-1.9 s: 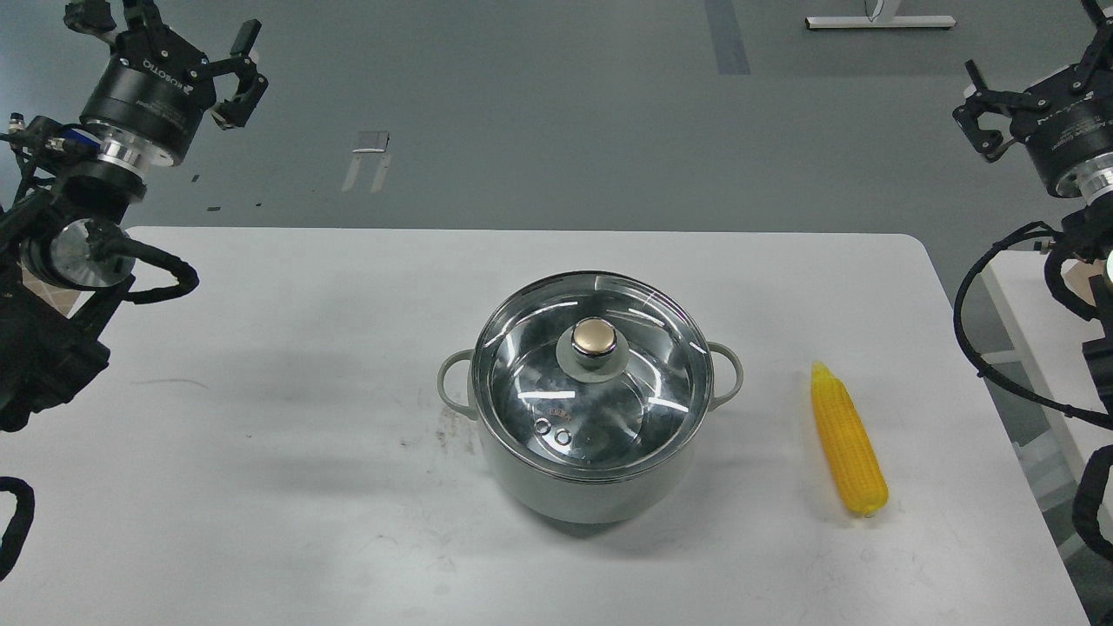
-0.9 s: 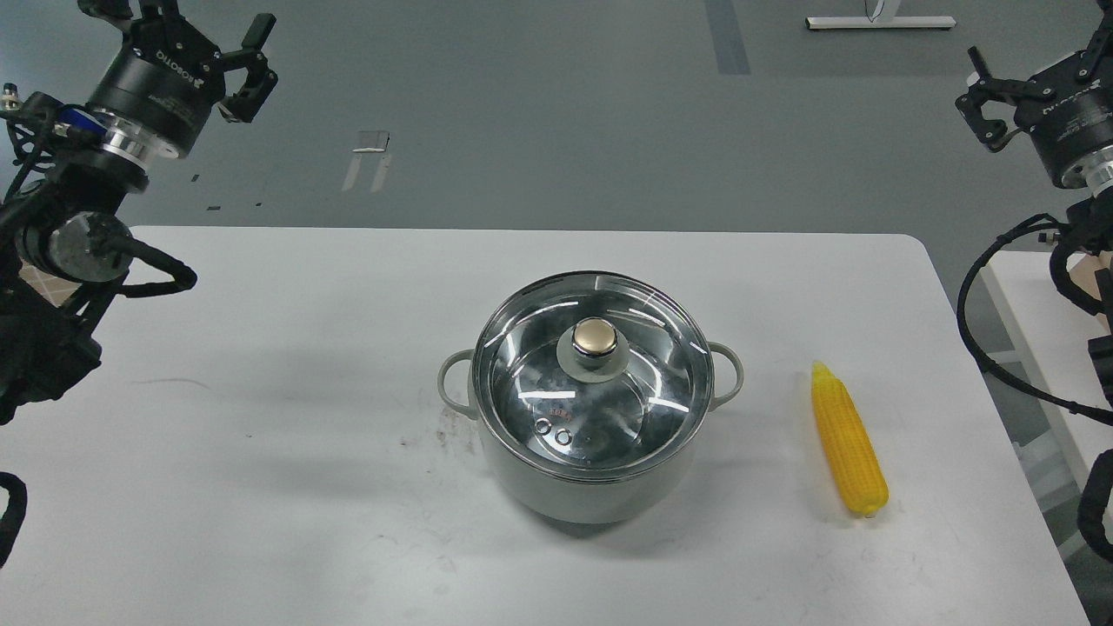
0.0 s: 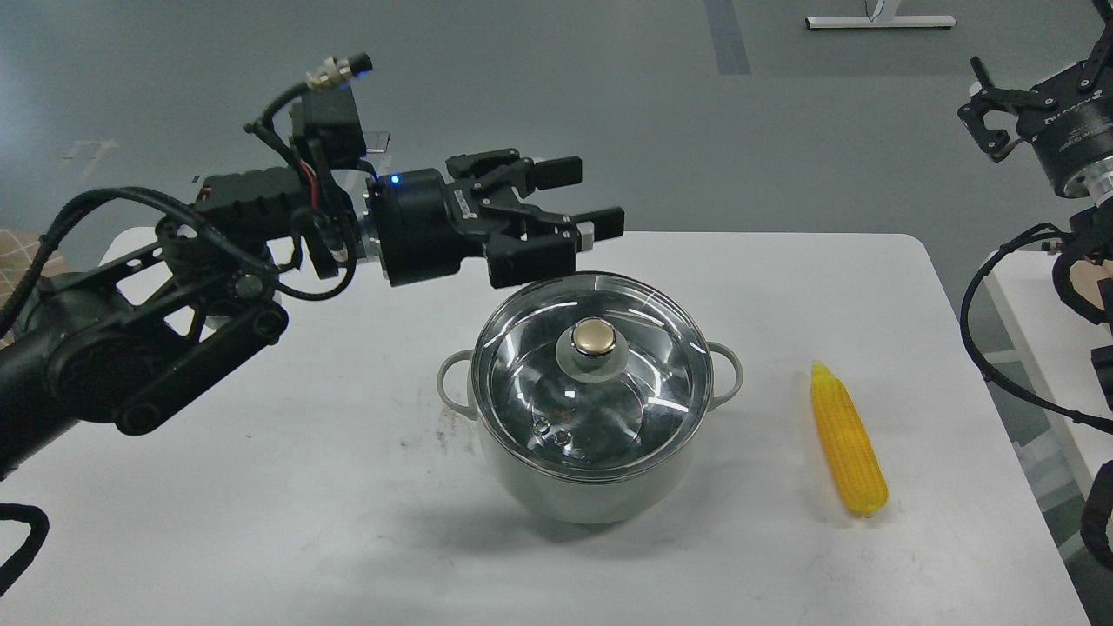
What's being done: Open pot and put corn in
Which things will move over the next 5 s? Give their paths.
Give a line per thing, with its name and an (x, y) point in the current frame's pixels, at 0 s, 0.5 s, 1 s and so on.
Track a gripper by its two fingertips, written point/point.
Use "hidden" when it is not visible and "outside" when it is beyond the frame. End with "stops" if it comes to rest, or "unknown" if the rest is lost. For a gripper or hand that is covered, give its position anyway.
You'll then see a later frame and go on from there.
glass pot lid: (591, 374) (591, 374) (591, 374) (591, 374) (591, 375) (518, 342) (395, 284) (237, 286) (180, 362) (208, 394) (216, 399)
robot's left gripper: (614, 195)/(578, 160) (632, 351)/(607, 288) (619, 353)/(599, 310) (618, 359)/(599, 316) (616, 364)/(598, 325) (619, 349)/(608, 325) (528, 223)/(515, 202) (248, 235)/(227, 224) (176, 329)/(153, 322) (215, 359)/(192, 353) (213, 359)/(165, 352)

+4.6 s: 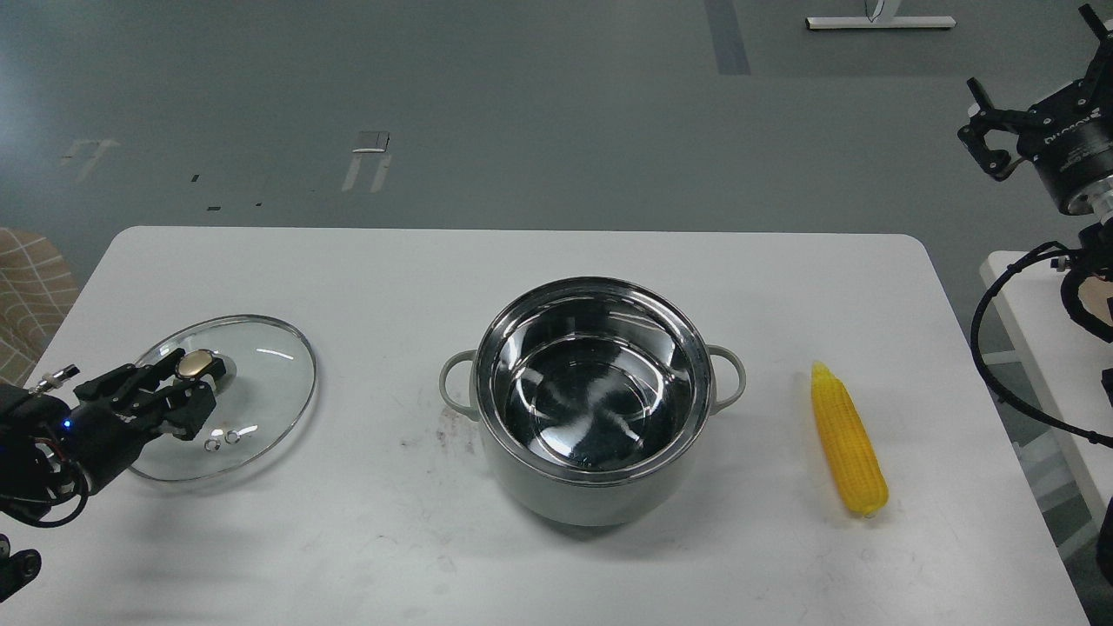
yellow corn cob: (849, 442) (849, 442) (849, 442) (849, 442) (849, 442) (852, 443) (864, 449) (856, 227) (637, 259) (601, 328) (586, 383)
robot's left gripper: (219, 362)/(191, 356) (206, 352)/(156, 347) (105, 79)/(96, 129) outside outside outside outside outside outside outside outside
robot's right gripper: (1083, 15)/(980, 80) (1084, 15)/(981, 80) (1044, 25)/(959, 104) (922, 154)/(947, 212) (817, 355)/(885, 350) (836, 423)/(890, 418) (843, 433)/(843, 433) (859, 229)/(859, 229) (598, 247)/(598, 247) (570, 347)/(590, 336) (548, 385)/(588, 364)

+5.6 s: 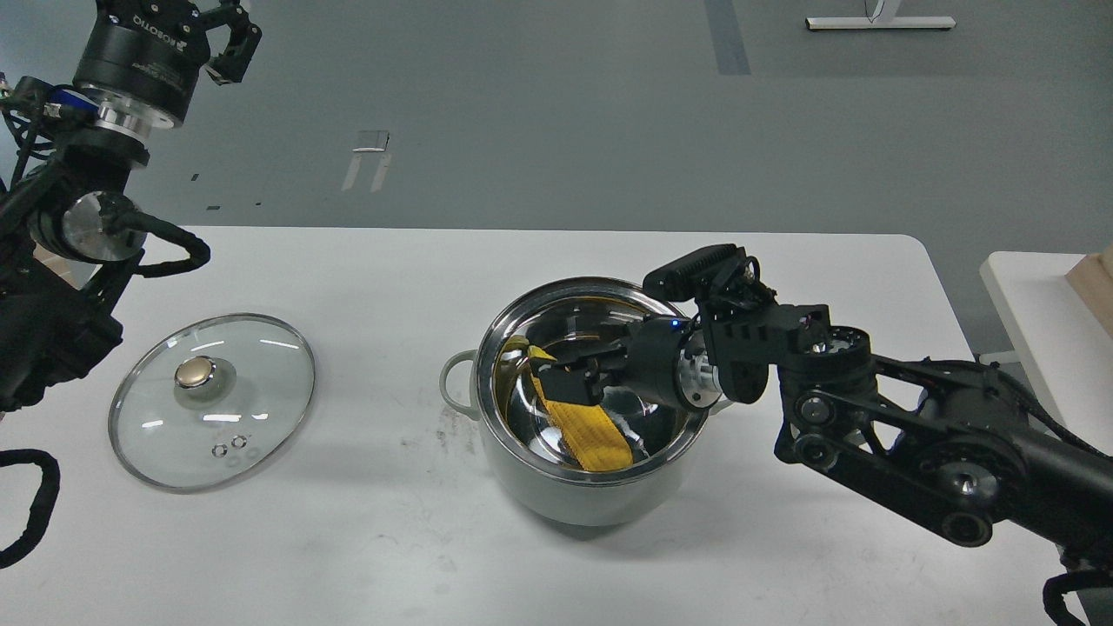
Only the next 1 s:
robot's right gripper: (540, 381)/(602, 349) outside/(697, 33) outside

